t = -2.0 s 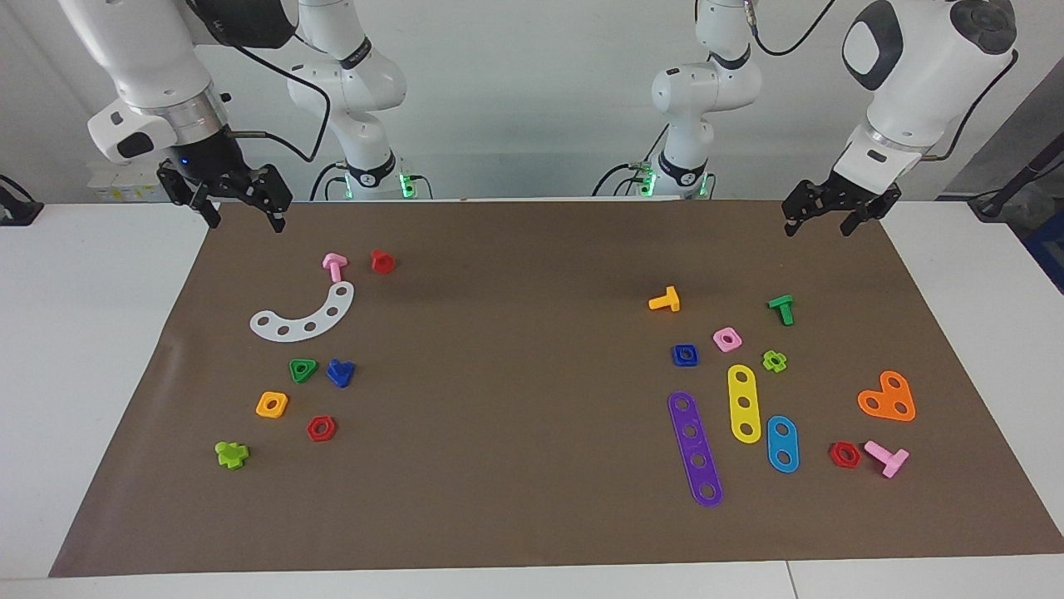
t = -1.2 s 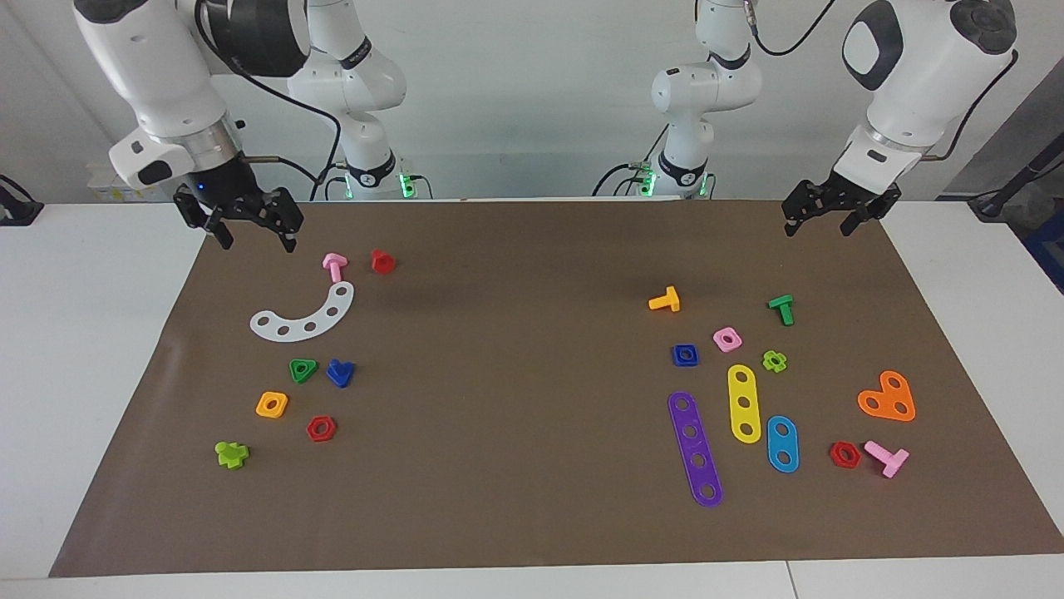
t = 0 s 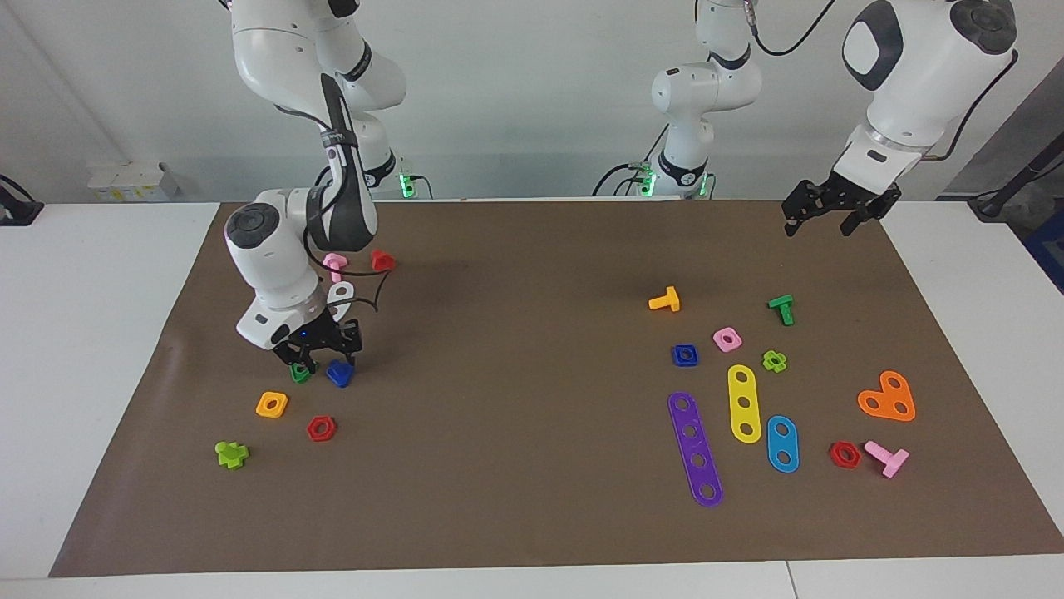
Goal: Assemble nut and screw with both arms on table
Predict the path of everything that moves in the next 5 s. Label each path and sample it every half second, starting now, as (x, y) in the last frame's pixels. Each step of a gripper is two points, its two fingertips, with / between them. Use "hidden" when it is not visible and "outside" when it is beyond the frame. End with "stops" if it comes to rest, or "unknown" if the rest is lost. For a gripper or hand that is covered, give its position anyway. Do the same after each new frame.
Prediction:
blue screw: (339, 373) (339, 373) (339, 373) (339, 373) (339, 373) (339, 373) (419, 353) (515, 344) (550, 348) (566, 351) (569, 356)
robot's left gripper: (794, 230)/(846, 229) (794, 230)/(846, 229) (794, 230)/(846, 229) (794, 230)/(846, 229) (794, 230)/(846, 229) (789, 231)/(842, 230) (790, 231)/(843, 230) (796, 241)/(850, 240) (772, 242)/(826, 243) (749, 265)/(800, 267) (720, 308)/(767, 308)
robot's right gripper: (313, 370)/(350, 363) (321, 376)/(346, 371) (325, 377)/(347, 372) (326, 376)/(348, 371) (332, 375)/(342, 373) (330, 371)/(340, 369) (394, 353)/(405, 352) (519, 341)/(530, 341) (561, 348)/(571, 348) (572, 354)/(581, 354) (557, 352)/(584, 355)

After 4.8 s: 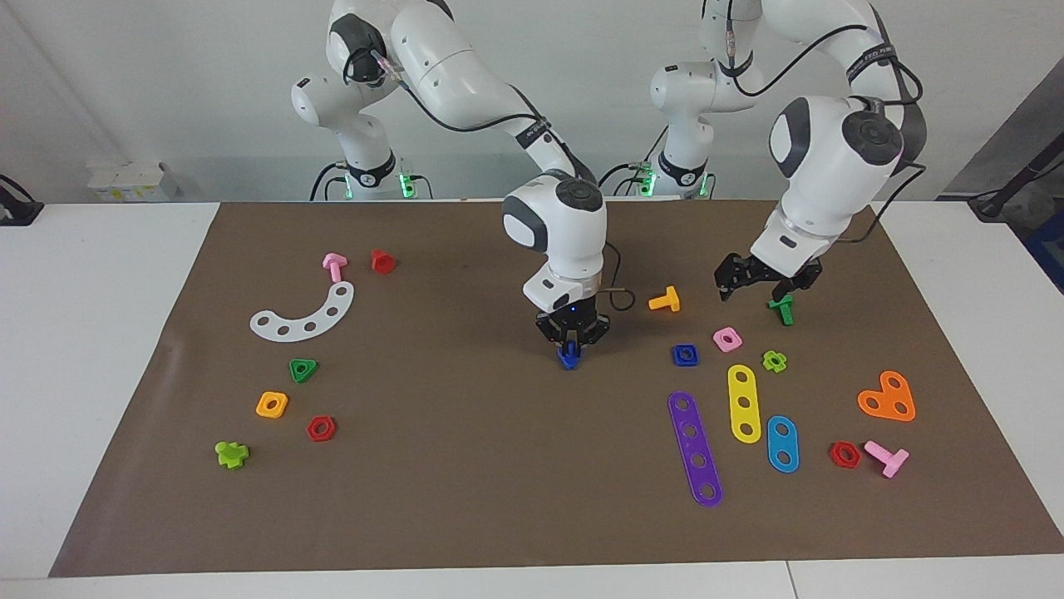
blue square nut: (685, 354) (685, 354) (685, 354) (685, 354) (685, 354) (685, 354) (685, 354) (685, 354) (670, 354) (628, 345) (592, 341)
robot's left gripper: (726, 298)/(774, 298) (711, 319)/(756, 319) (689, 337)/(729, 336) (678, 354)/(712, 351) (675, 354)/(704, 352) (674, 354)/(698, 352) (676, 354)/(697, 352) (676, 355)/(697, 353) (667, 355)/(689, 353) (615, 342)/(637, 339) (575, 341)/(597, 336)
robot's right gripper: (564, 354)/(578, 355) (543, 348)/(591, 352) (437, 323)/(490, 335) (341, 277)/(397, 284) (256, 253)/(313, 258) (208, 242)/(267, 244) (204, 223)/(264, 227) (219, 230)/(280, 233) (224, 232)/(285, 235) (221, 232)/(282, 235) (216, 233)/(276, 236)

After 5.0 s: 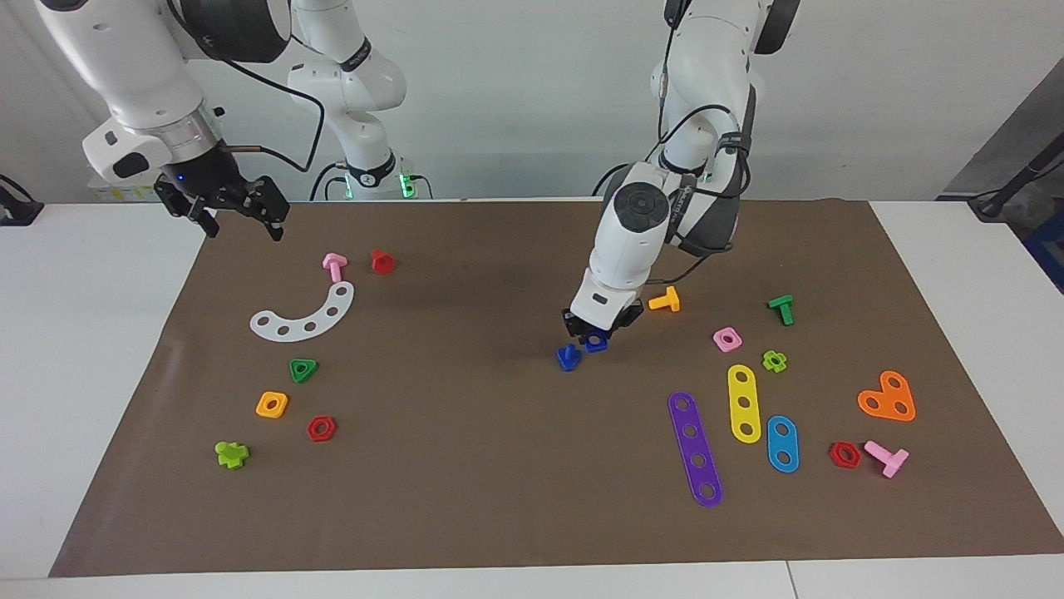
blue square nut: (593, 341) (574, 343) (570, 346) (570, 347) stops
robot's left gripper: (577, 341)/(599, 336) (563, 341)/(585, 336) (561, 344)/(582, 339) (561, 349)/(583, 343) (561, 350)/(582, 345) (562, 348)/(583, 342) (559, 345)/(580, 339) (560, 352)/(580, 345) (556, 354)/(585, 345) (585, 355)/(615, 344) (707, 337)/(741, 332)

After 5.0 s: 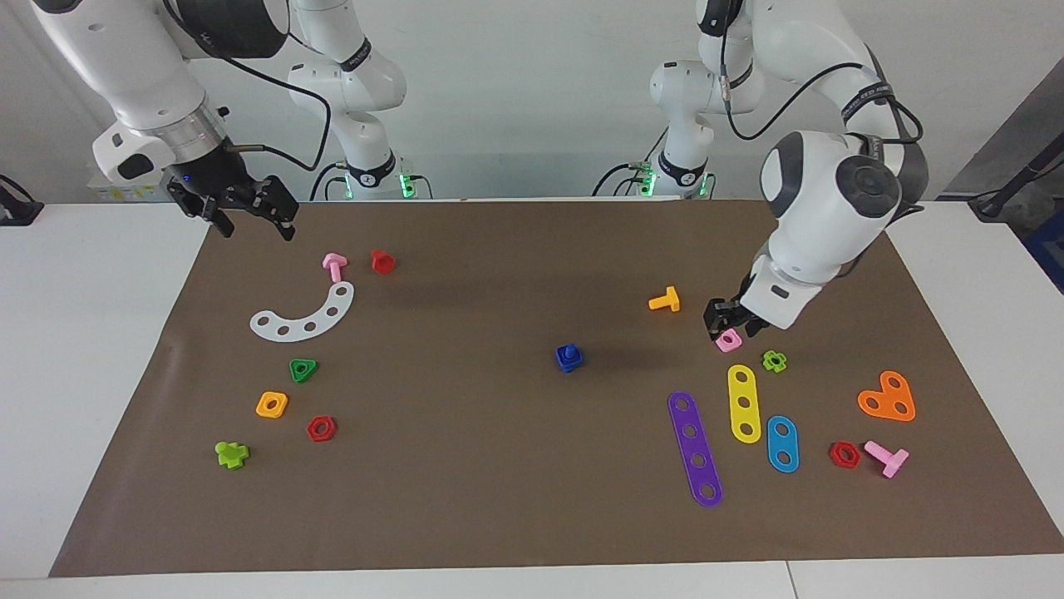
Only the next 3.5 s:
robot's left gripper: (711, 336)/(745, 332) (770, 294)/(804, 295) (785, 250)/(821, 250) (788, 229)/(840, 228) (791, 228)/(845, 226) stops

